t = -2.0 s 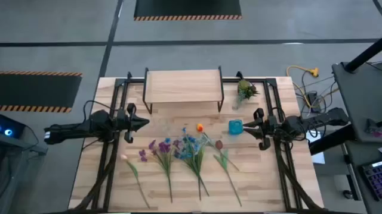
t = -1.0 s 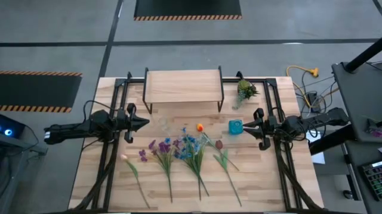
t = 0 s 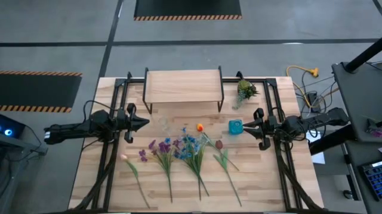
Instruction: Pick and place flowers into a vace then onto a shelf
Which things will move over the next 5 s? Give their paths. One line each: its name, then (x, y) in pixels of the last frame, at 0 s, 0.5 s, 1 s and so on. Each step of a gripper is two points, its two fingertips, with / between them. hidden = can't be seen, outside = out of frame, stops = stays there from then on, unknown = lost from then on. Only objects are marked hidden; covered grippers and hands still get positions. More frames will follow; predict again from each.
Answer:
robot's right gripper: (243, 129)/(243, 126) (243, 129)/(243, 126) (243, 128)/(243, 126) (243, 129)/(243, 126) (243, 128)/(243, 126) (243, 129)/(243, 126) (243, 128)/(243, 126) (239, 130)/(238, 124) (222, 140)/(222, 135) (217, 152)/(218, 147) (222, 156)/(224, 152)

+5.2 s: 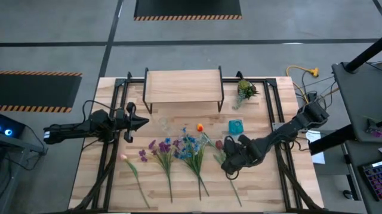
orange-yellow tulip: (214, 146) (214, 146) (214, 146) (214, 146) (214, 146) (214, 146) (213, 147) (213, 146) (211, 144) (206, 141) (213, 125)
robot's right gripper: (227, 156)/(230, 153) (228, 162)/(231, 158) (226, 162)/(230, 156) (224, 157)/(228, 151) (224, 157)/(227, 152) (225, 158)/(227, 156) (225, 158)/(225, 158) (227, 155)/(227, 155) (229, 148)/(229, 147) (221, 151)/(221, 150) (221, 133)/(221, 133)

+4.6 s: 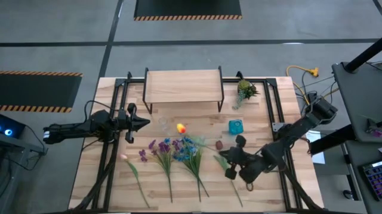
orange-yellow tulip: (204, 146) (215, 120) (221, 110) (225, 103) (226, 104) stops
robot's right gripper: (219, 153)/(219, 152) (223, 129)/(223, 129) (230, 117)/(230, 117) (231, 114)/(231, 113) (233, 115)/(233, 115) (232, 118)/(233, 118) (232, 118)/(232, 118) (232, 120)/(233, 116) (230, 119)/(233, 113) (225, 116)/(232, 107) (227, 113)/(234, 105)

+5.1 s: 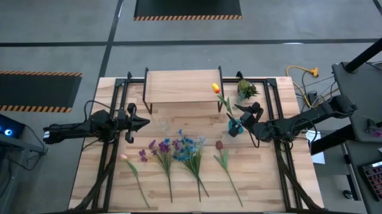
orange-yellow tulip: (227, 106) (227, 106) (227, 106) (228, 107) (229, 108) (231, 110) (231, 112) (233, 111) (232, 113) (233, 112) (233, 110)
robot's right gripper: (227, 113)/(234, 105) (228, 110)/(233, 105) (228, 110)/(230, 108) (229, 110)/(229, 110) (232, 110)/(232, 110) (232, 114)/(232, 114) (232, 116)/(232, 116) (230, 117)/(233, 113) (226, 121)/(231, 112) (231, 125)/(237, 117) (225, 147)/(228, 138)

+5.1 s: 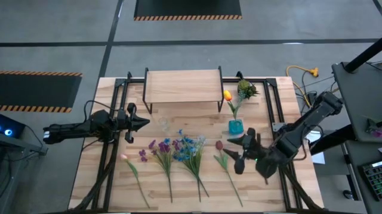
dark maroon tulip: (227, 170) (227, 170) (227, 170) (227, 170) (227, 170) (226, 169) (222, 164) (216, 154) (210, 143) (218, 129) (238, 116)
robot's right gripper: (223, 149)/(227, 140) (221, 163)/(226, 156) (223, 165)/(229, 160) (222, 168)/(228, 163) (223, 171)/(230, 166) (228, 171)/(230, 169) (222, 163)/(222, 163) (218, 151)/(218, 151) (209, 141)/(209, 141) (219, 128)/(219, 128) (237, 116)/(237, 116)

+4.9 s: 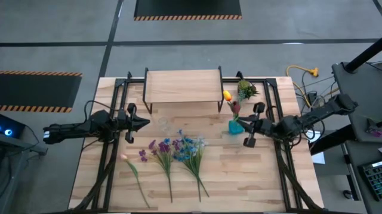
orange-yellow tulip: (233, 109) (242, 107) (241, 109) (246, 109) (246, 110) (246, 110) (247, 111) (247, 109) (247, 109) (246, 111) (239, 112)
dark maroon tulip: (238, 117) (239, 113) (237, 114) (236, 112) (234, 114) (232, 116) (231, 117) (232, 118) (233, 119) (232, 128) (234, 134)
robot's right gripper: (235, 118)/(235, 118) (238, 114)/(238, 113) (237, 114)/(237, 114) (235, 114)/(235, 113) (232, 118)/(232, 117) (231, 120)/(231, 120) (231, 119)/(232, 119) (230, 121)/(233, 115) (230, 127)/(233, 119) (232, 134)/(234, 126) (235, 143)/(235, 134)

